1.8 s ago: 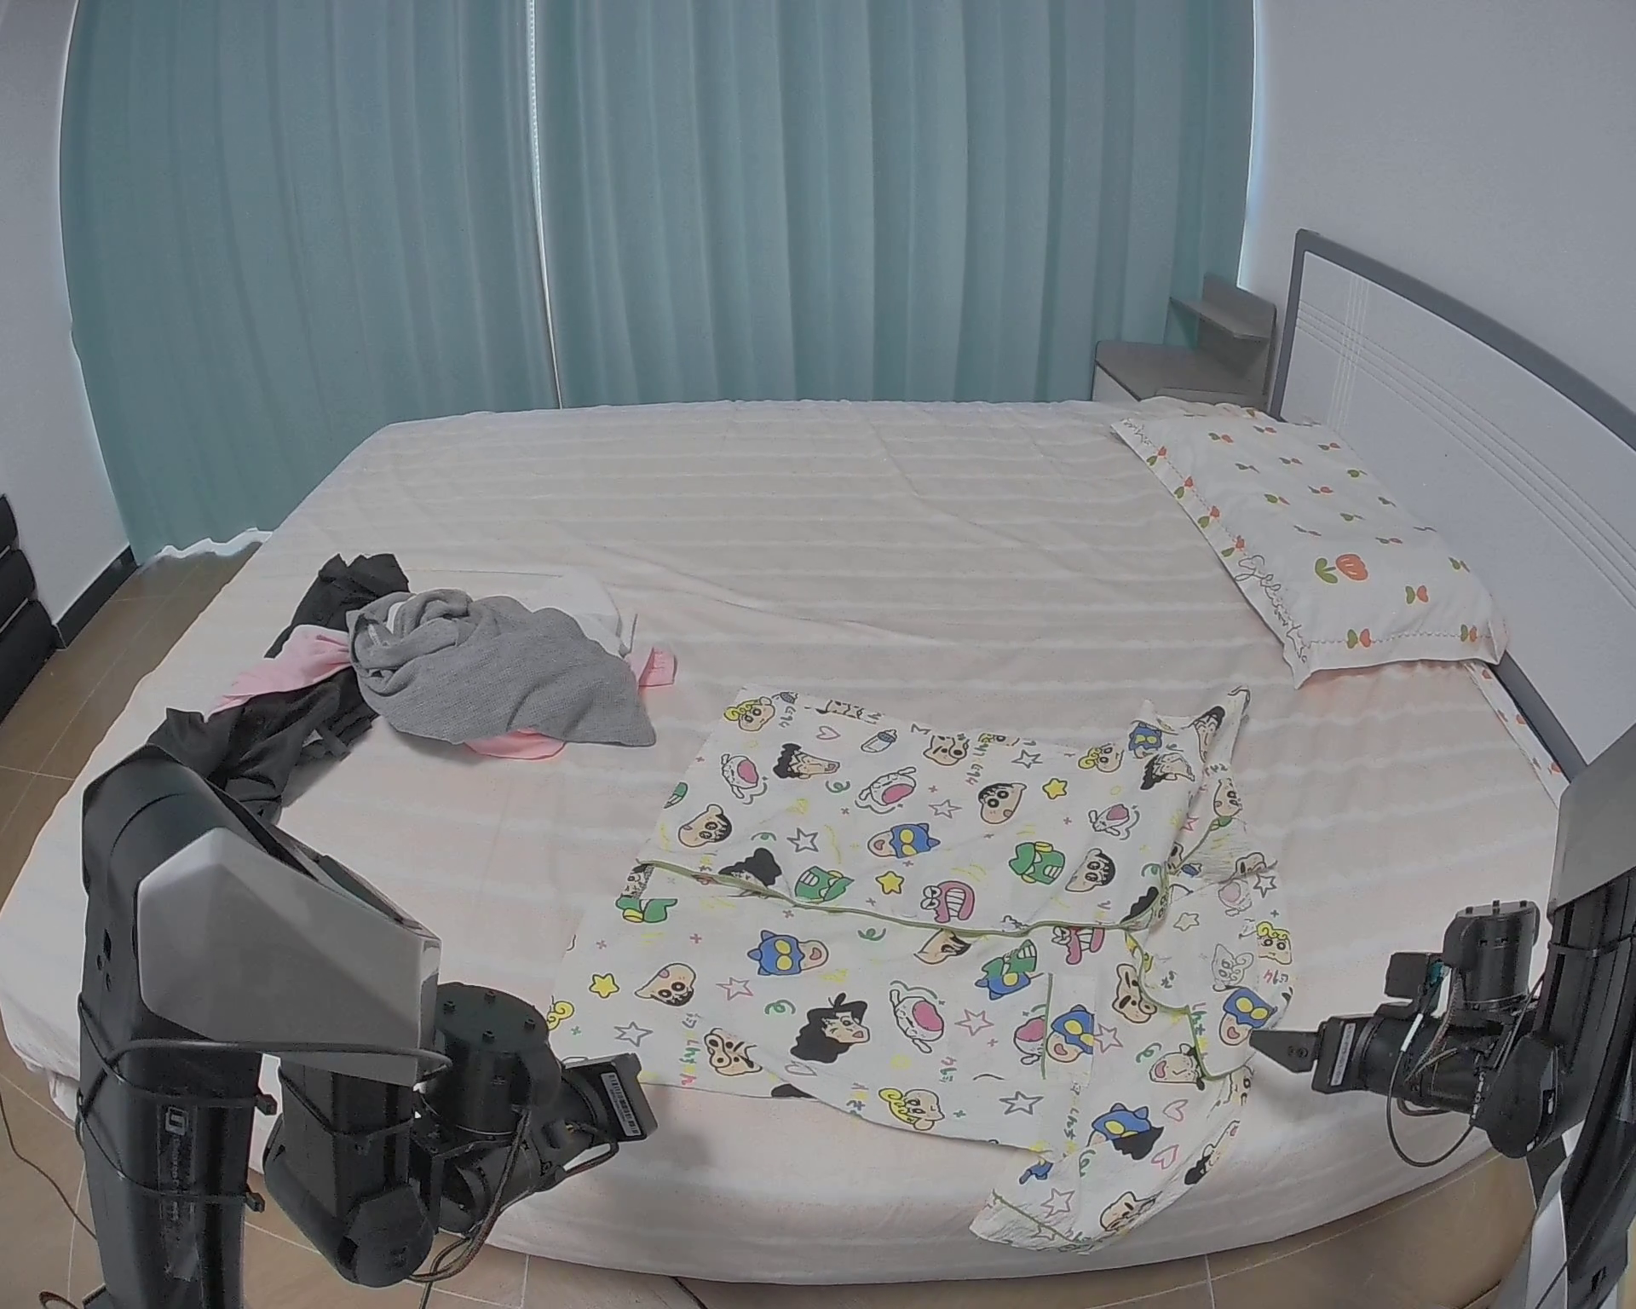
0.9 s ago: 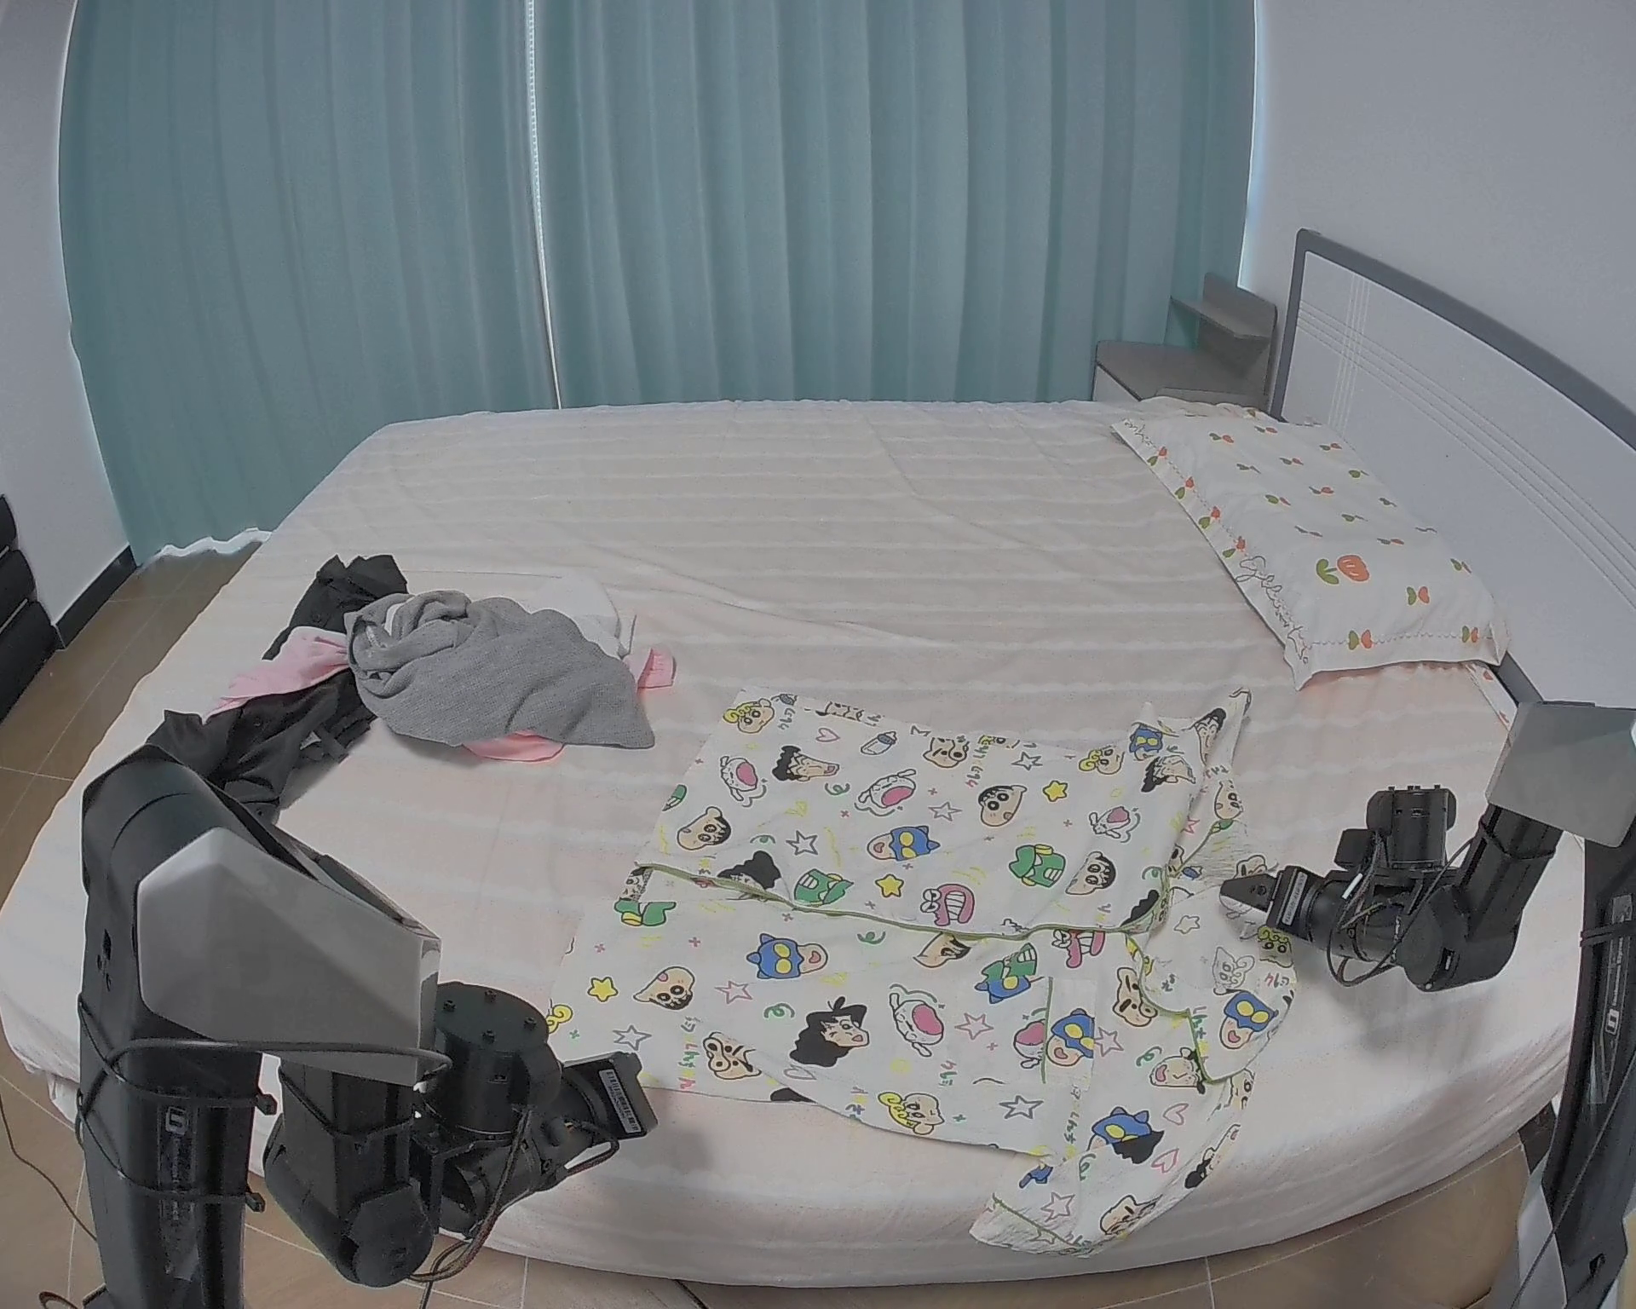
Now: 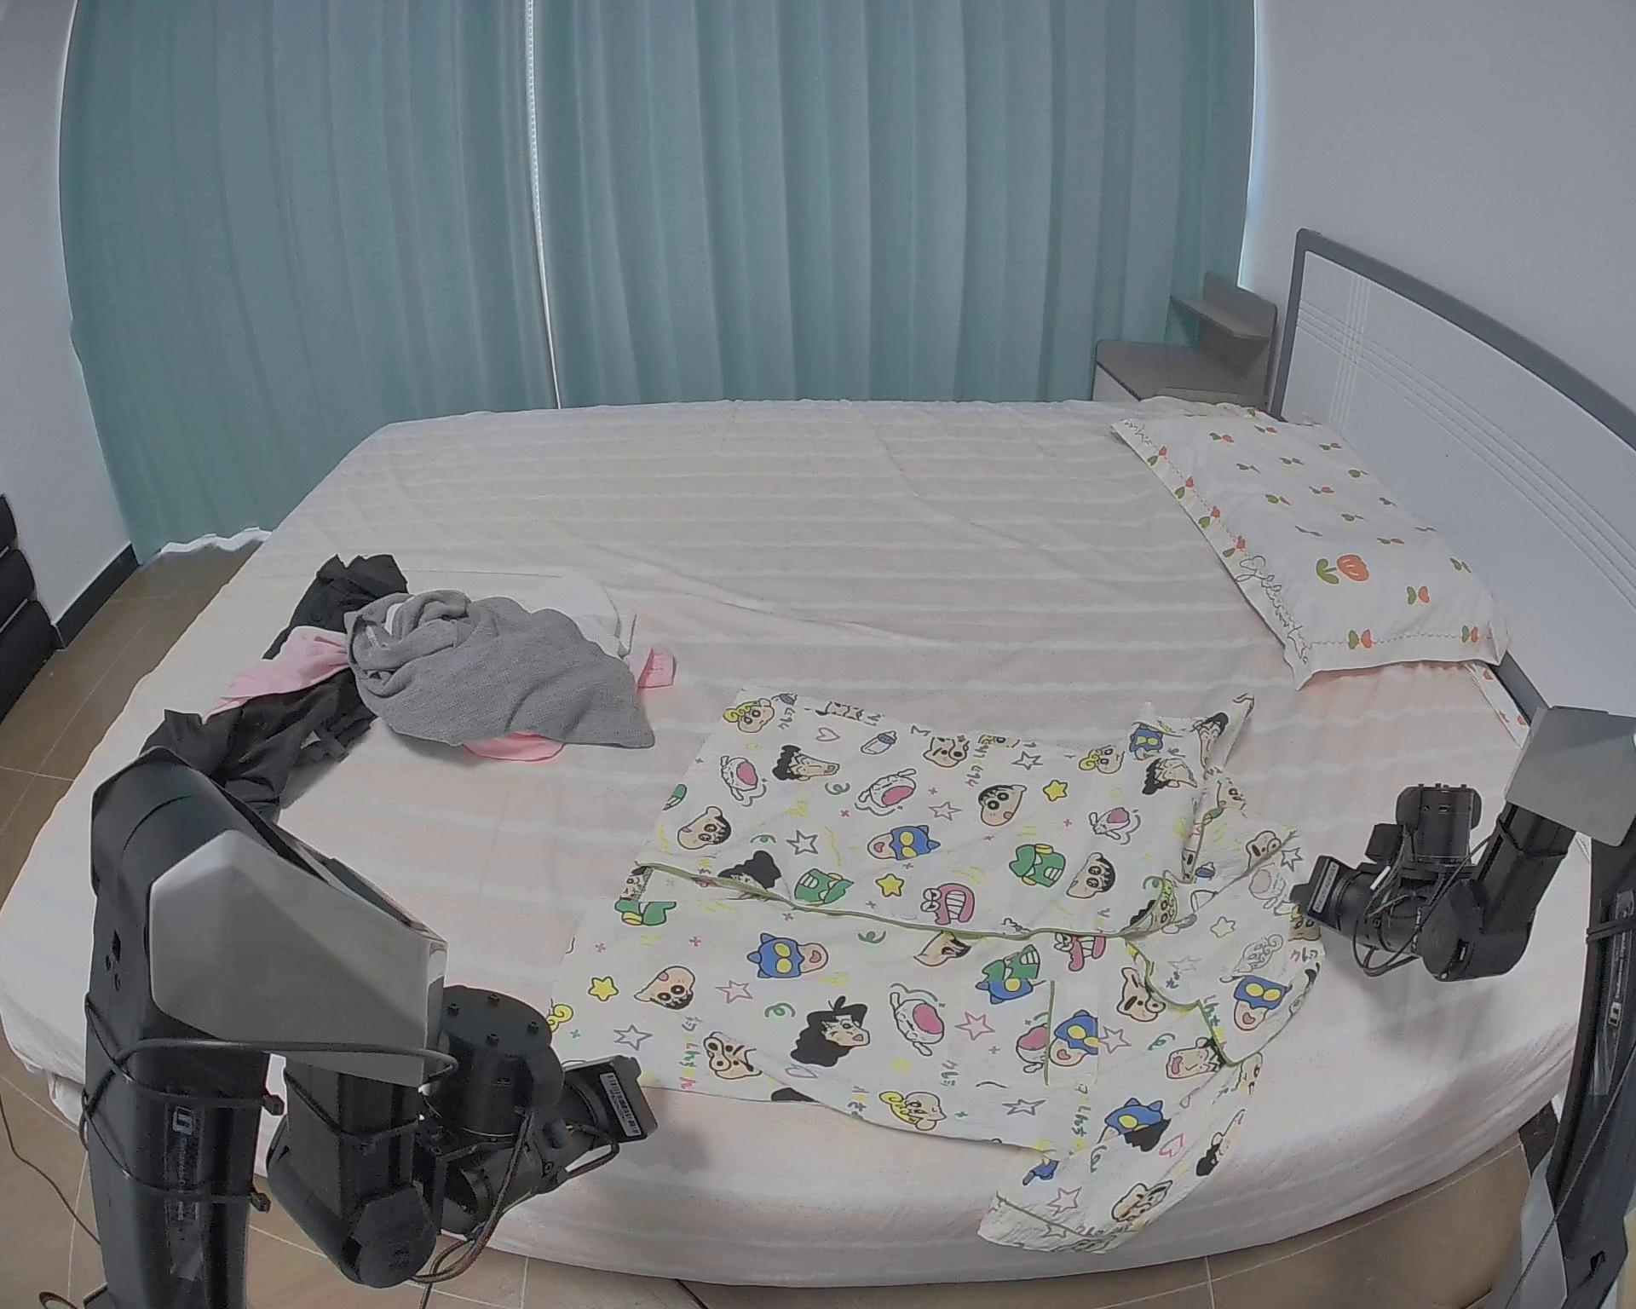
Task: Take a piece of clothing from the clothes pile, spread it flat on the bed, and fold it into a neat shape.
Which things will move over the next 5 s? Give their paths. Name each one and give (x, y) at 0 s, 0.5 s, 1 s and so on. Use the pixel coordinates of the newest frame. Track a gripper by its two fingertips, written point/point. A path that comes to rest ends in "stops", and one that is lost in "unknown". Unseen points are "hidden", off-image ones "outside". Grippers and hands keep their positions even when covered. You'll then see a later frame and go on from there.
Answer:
cartoon-print pajama shirt: (961, 933) (979, 928) (1003, 916) (1012, 911) (1011, 903) (1006, 880) (1002, 862) stops
robot's left gripper: (624, 1064)/(629, 1063) (624, 1067)/(629, 1066) (626, 1071)/(631, 1070) (627, 1074)/(632, 1073) (634, 1075)/(639, 1074) (640, 1077)/(645, 1076) (637, 1072)/(643, 1071) (636, 1068)/(641, 1067) (634, 1067)/(640, 1066) (647, 1022)/(652, 1021) (612, 1004)/(645, 992)
robot's right gripper: (1302, 890)/(1305, 891) (1339, 860)/(1342, 862) (1362, 823)/(1365, 825) (1356, 805)/(1375, 816) (1331, 855)/(1393, 894) (1250, 1012)/(1319, 1035) (1192, 1078)/(1279, 1083) (1163, 1104)/(1254, 1103) (1202, 1099)/(1215, 1099) (1238, 1108)/(1242, 1109) (1268, 1087)/(1272, 1087)

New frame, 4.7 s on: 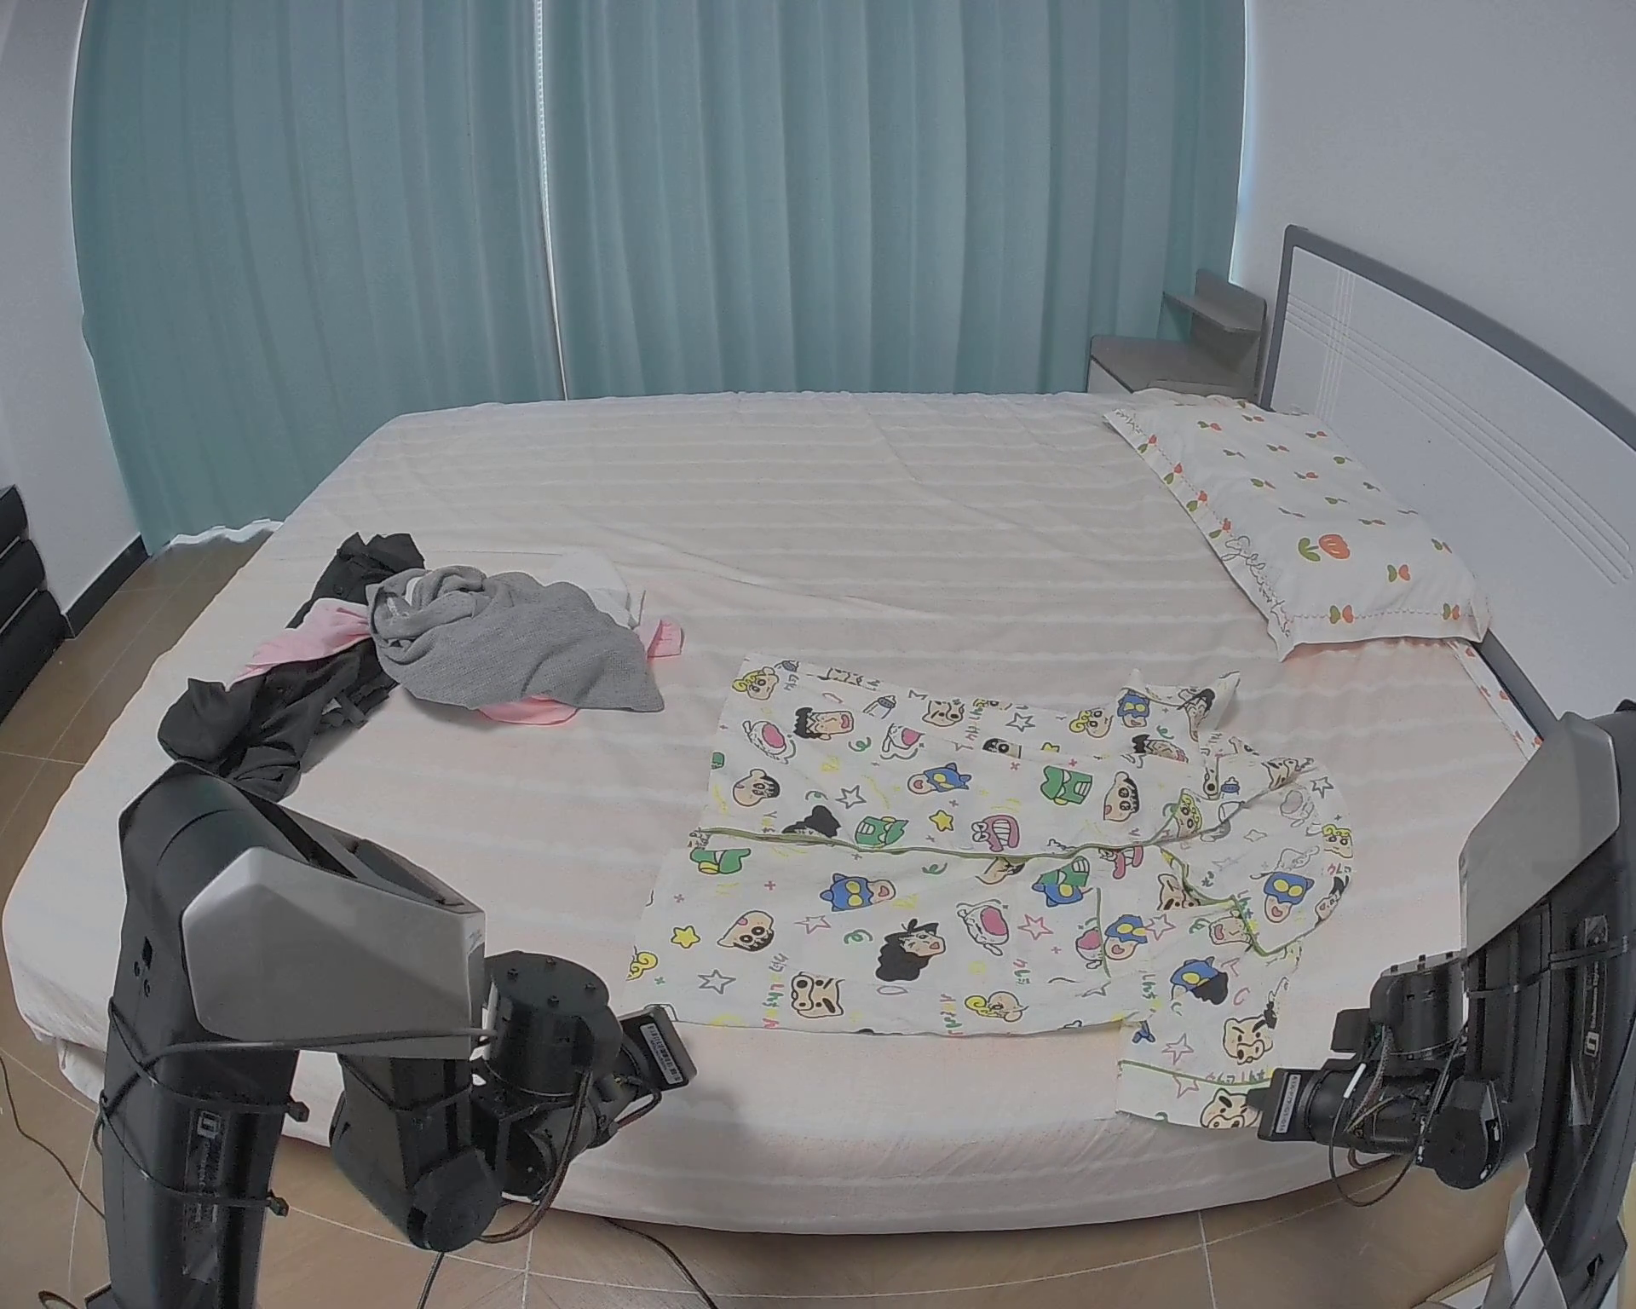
cartoon-print pajama shirt: (1005, 864) (1005, 864) (1005, 864) (1005, 864) (1003, 870) (1000, 883) (996, 910) (991, 942) (991, 951) (994, 935) (994, 917)
robot's left gripper: (648, 1016)/(653, 1015) (588, 1016)/(684, 981) (612, 1012)/(715, 980) (651, 989)/(658, 986) (640, 1019)/(645, 1018) (630, 1038)/(635, 1037) (620, 1075)/(625, 1074) (605, 1128)/(611, 1128) (605, 1130)/(610, 1130) (622, 1038)/(628, 1037) (635, 967)/(641, 966)
robot's right gripper: (1255, 1095)/(1260, 1096) (1269, 1087)/(1273, 1087) (1267, 1087)/(1272, 1088) (1269, 1087)/(1273, 1087) (1277, 1112)/(1281, 1112) (1300, 1145)/(1305, 1144) (1325, 1185)/(1329, 1183) (1337, 1214)/(1342, 1212) (1349, 1211)/(1353, 1209) (1374, 1123)/(1378, 1121) (1383, 989)/(1387, 988)

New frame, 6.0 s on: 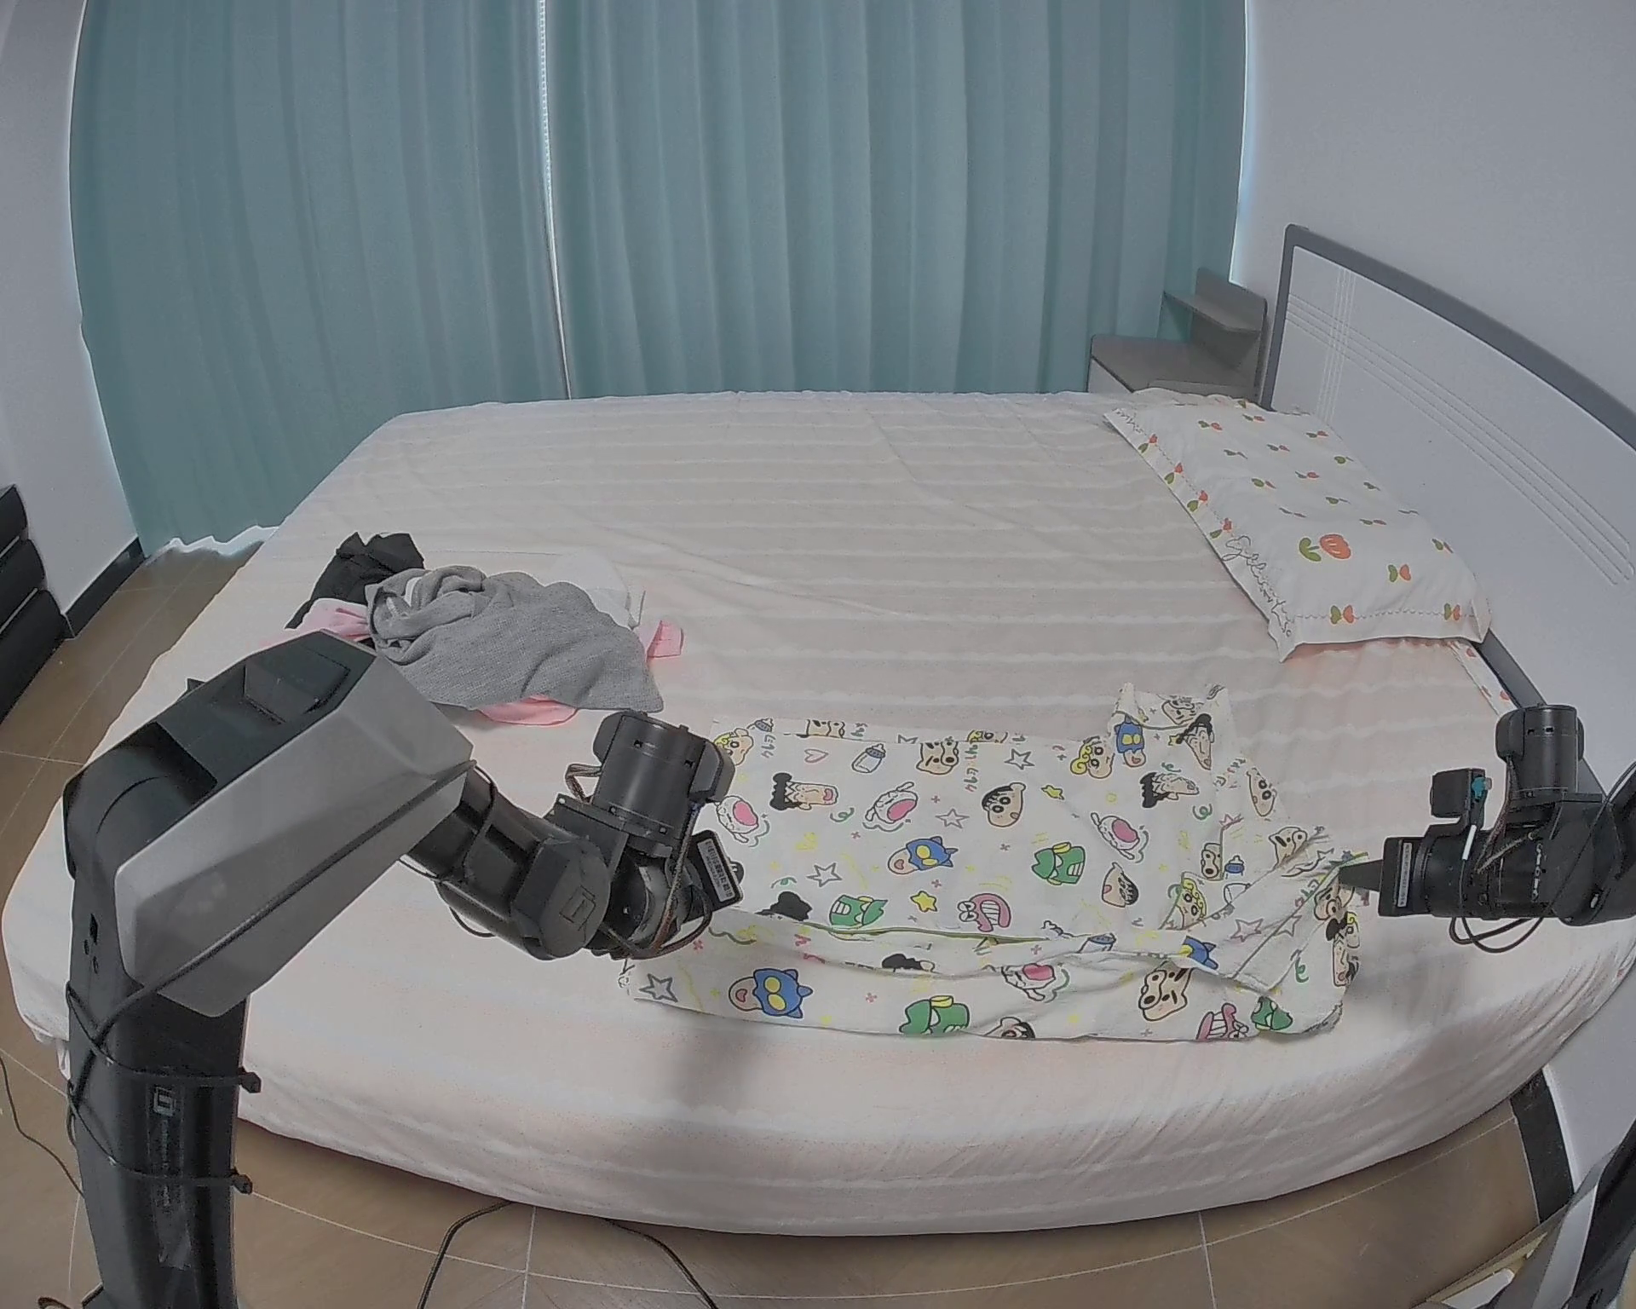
robot's left gripper: (677, 891)/(682, 889) (673, 870)/(678, 868) (687, 870)/(691, 867) (663, 880)/(688, 866) (601, 872)/(692, 807) (566, 940)/(647, 853) (555, 974)/(627, 882) (554, 987)/(627, 897) stops
robot's right gripper: (1343, 873)/(1347, 873) (1336, 858)/(1339, 858) (1324, 851)/(1328, 852) (1310, 869)/(1329, 872) (1309, 848)/(1374, 888) (1276, 821)/(1318, 907) (1227, 885)/(1277, 958) (1219, 917)/(1272, 985) (1221, 949)/(1283, 1006) (1225, 892)/(1283, 955) (1223, 902)/(1282, 963)

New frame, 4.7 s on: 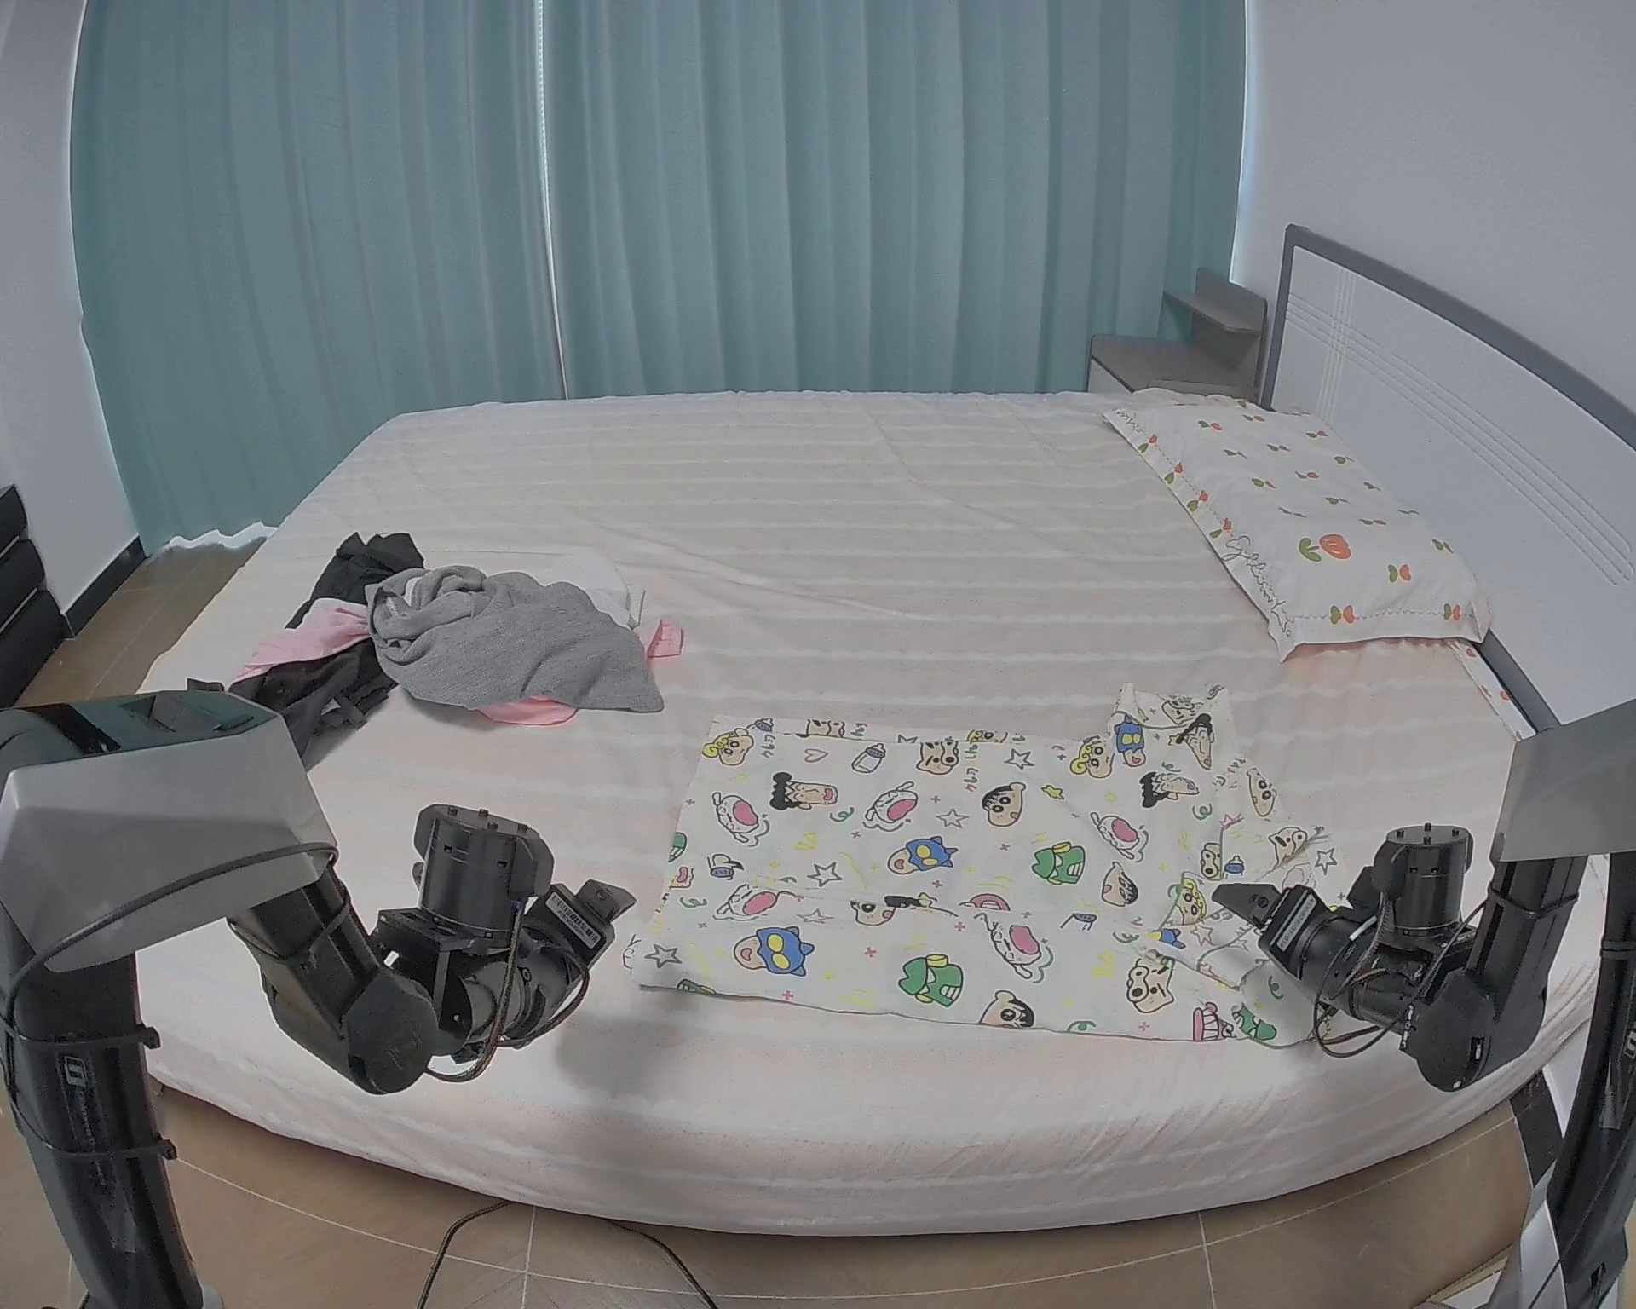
robot's right gripper: (1220, 896)/(1279, 958) (1225, 908)/(1284, 969) (1226, 886)/(1278, 956) (1244, 930)/(1253, 940) (1256, 931)/(1259, 934) (1254, 917)/(1257, 920) (1258, 937)/(1262, 939) (1244, 972)/(1249, 974) (1190, 997)/(1294, 1023) (1206, 1001)/(1299, 1026) (1268, 984)/(1335, 1012)

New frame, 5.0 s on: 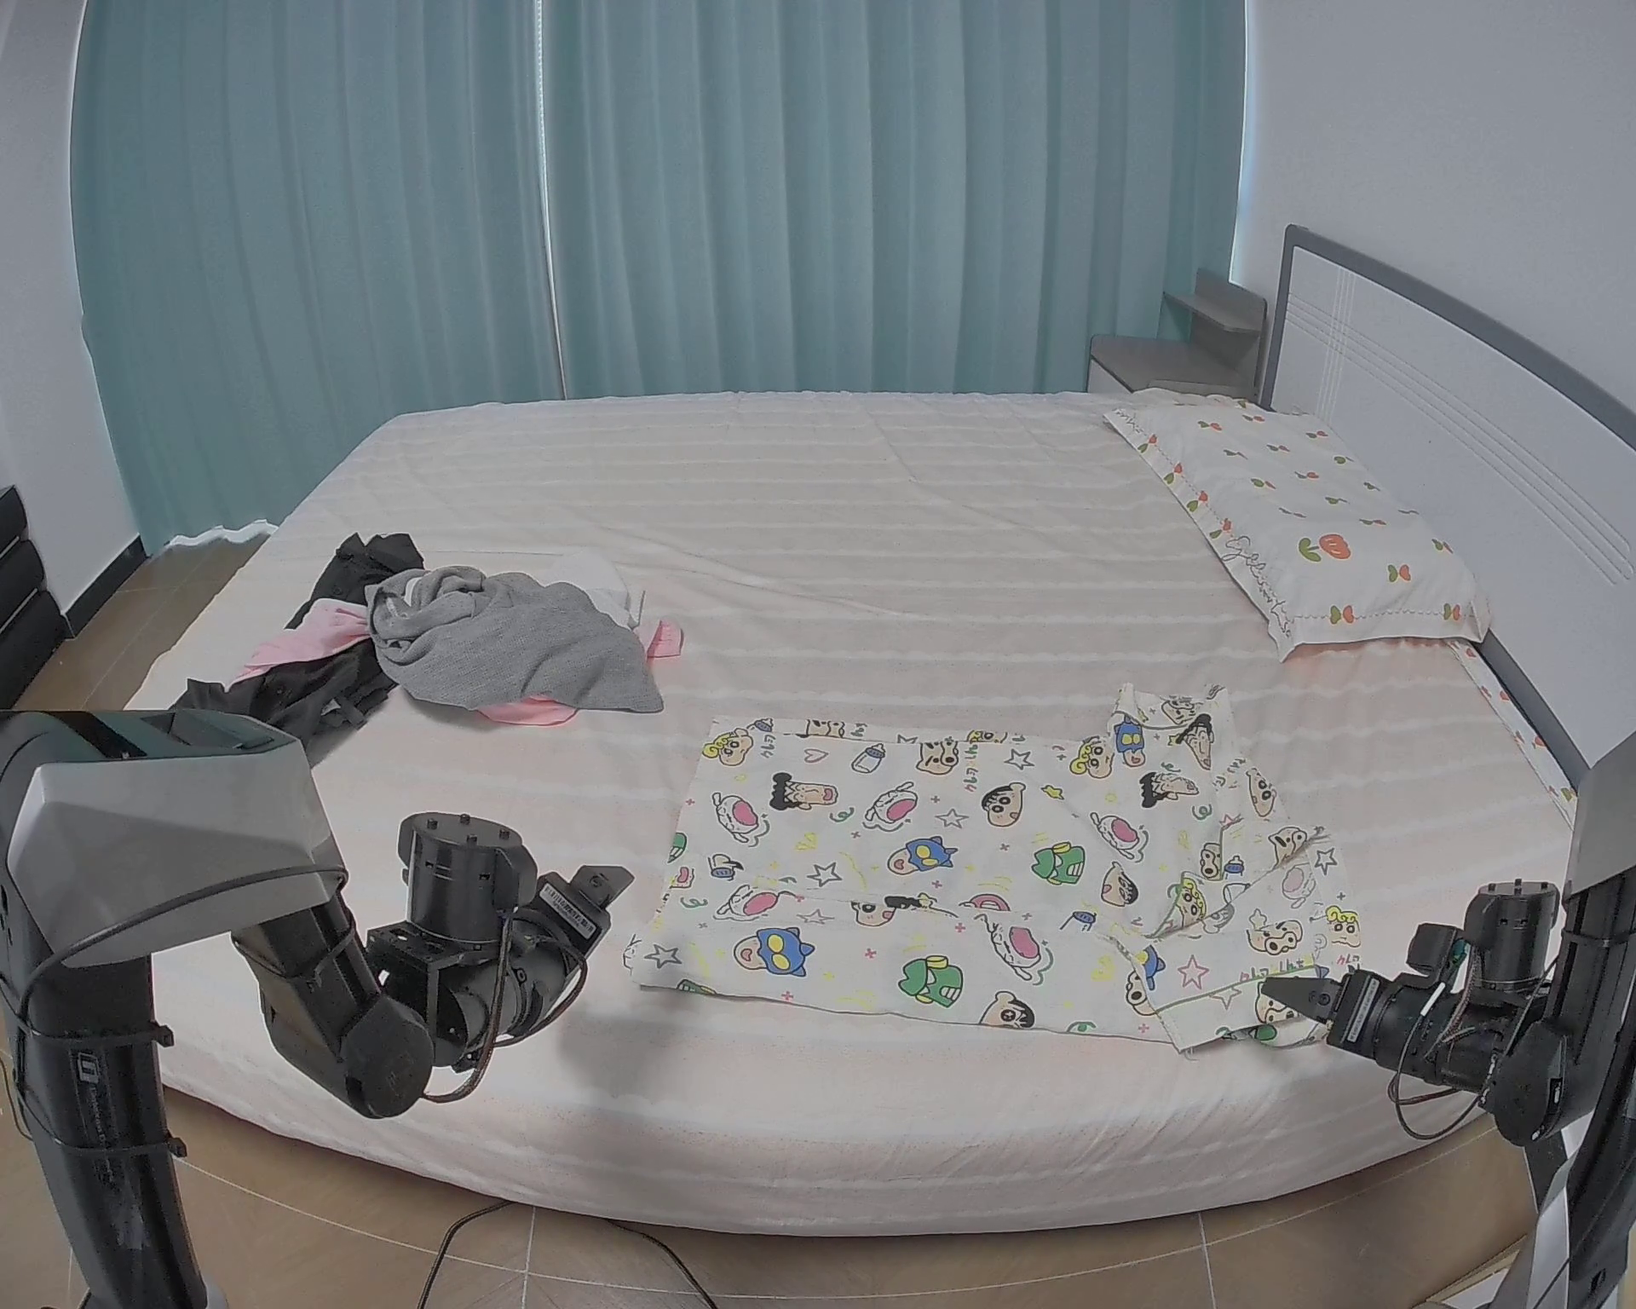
cartoon-print pajama shirt: (994, 880) (994, 880) (994, 880) (994, 880) (994, 880) (994, 880) (994, 880) (994, 880) (995, 887) (1001, 927) (1003, 965)
robot's left gripper: (557, 974)/(624, 884) (559, 994)/(626, 907) (559, 995)/(627, 908) (560, 995)/(627, 909) (560, 996)/(627, 910) (559, 997)/(627, 910) (559, 997)/(627, 911) (561, 1003)/(637, 925) (551, 992)/(627, 912) (552, 995)/(629, 916) (566, 996)/(644, 918)
robot's right gripper: (1268, 984)/(1335, 1012) (1256, 985)/(1317, 1016) (1286, 994)/(1292, 997) (1288, 1014)/(1291, 1015) (1250, 1011)/(1321, 1035) (1245, 928)/(1303, 974) (1219, 900)/(1272, 948) (1247, 860)/(1291, 919) (1271, 829)/(1309, 895) stops

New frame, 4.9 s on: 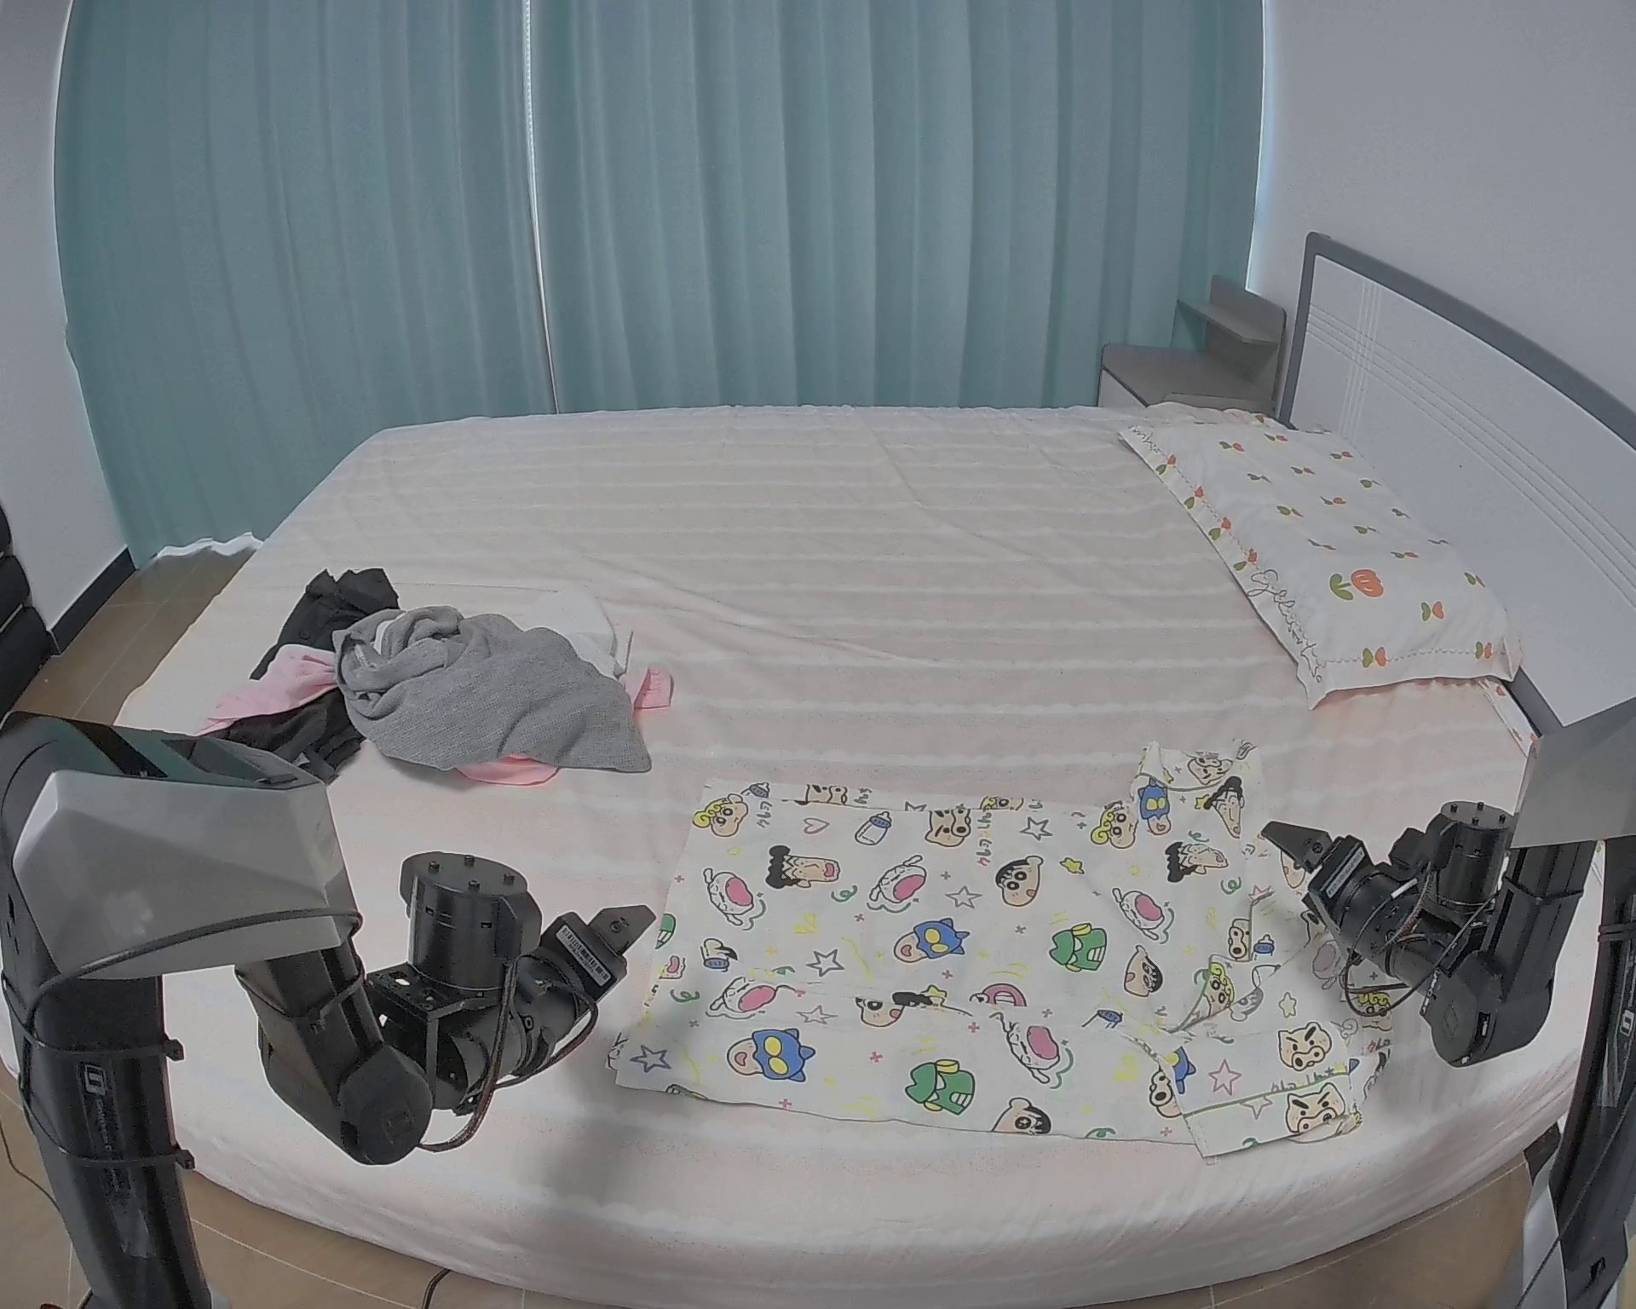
cartoon-print pajama shirt: (1007, 964) (985, 971) (963, 978) (941, 984) stops
robot's left gripper: (566, 996)/(644, 918) (572, 1001)/(651, 924) (557, 983)/(655, 931) (533, 971)/(637, 973) (545, 1013)/(637, 1037) (561, 1054)/(630, 1072) (570, 1074)/(574, 1075) (531, 1059)/(594, 1073) (529, 1036)/(624, 1046) (527, 1050)/(621, 1066) (560, 1056)/(572, 1058)
robot's right gripper: (1270, 830)/(1308, 897) (1271, 828)/(1309, 894) (1269, 838)/(1308, 904) (1267, 849)/(1307, 914) (1259, 858)/(1301, 923) stops

